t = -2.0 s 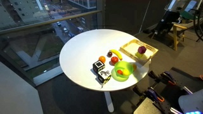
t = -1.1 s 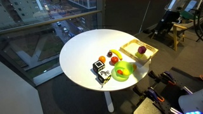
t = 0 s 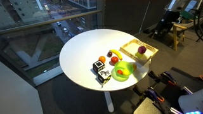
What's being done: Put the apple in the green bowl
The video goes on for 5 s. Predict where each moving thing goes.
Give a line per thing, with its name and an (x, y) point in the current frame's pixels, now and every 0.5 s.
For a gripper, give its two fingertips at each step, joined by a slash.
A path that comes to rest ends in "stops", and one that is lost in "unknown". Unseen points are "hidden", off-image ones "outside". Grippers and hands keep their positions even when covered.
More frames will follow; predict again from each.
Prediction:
gripper: (162, 38)/(155, 38) (162, 38)/(155, 38) (162, 38)/(155, 38) (162, 38)/(155, 38) (162, 38)/(155, 38) (160, 38)/(153, 38) (154, 36)/(147, 37) (145, 35)/(137, 37) (137, 37)/(129, 40) (133, 41)/(125, 43) (131, 44)/(123, 47)

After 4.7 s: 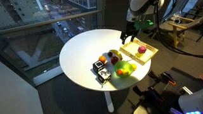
gripper: (132, 42)/(124, 44) (130, 44)/(123, 47) (127, 44)/(121, 48) (126, 46)/(120, 50) (128, 48)/(122, 53) (130, 48)/(124, 53) (129, 47)/(124, 52) (126, 48)/(120, 52) (122, 48)/(117, 53) (120, 49)/(115, 54) (120, 49)/(115, 54)

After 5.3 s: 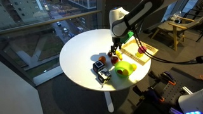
gripper: (120, 49)/(115, 55) (119, 49)/(113, 54) (118, 51)/(112, 56) (119, 53)/(113, 58) (119, 54)/(112, 59) (118, 55)/(112, 60) (117, 55)/(111, 60) (118, 56)/(112, 61) stops

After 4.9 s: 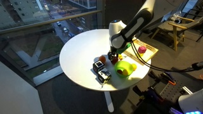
red apple: (115, 60) (114, 59) (115, 57) (115, 55) (115, 53) (117, 54) (119, 56) (122, 58) (126, 61) (127, 63) (128, 64)
gripper: (117, 57)/(112, 61) (117, 56)/(112, 60) (117, 54)/(112, 58) (118, 52)/(113, 56) (118, 49)/(113, 54) (119, 48)/(114, 52) (121, 50)/(117, 56) (124, 53)/(121, 59) (128, 56)/(125, 63) (129, 58)/(126, 65) (130, 60)/(127, 66)

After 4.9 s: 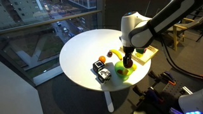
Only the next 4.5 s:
red apple: (128, 64) (128, 65) (127, 65) (125, 66) stops
gripper: (130, 59)/(127, 65) (130, 61)/(127, 67) (131, 60)/(127, 67) (130, 57)/(125, 64) (131, 55)/(125, 61) (129, 51)/(123, 57) (127, 49)/(120, 54) (126, 48)/(119, 53) stops

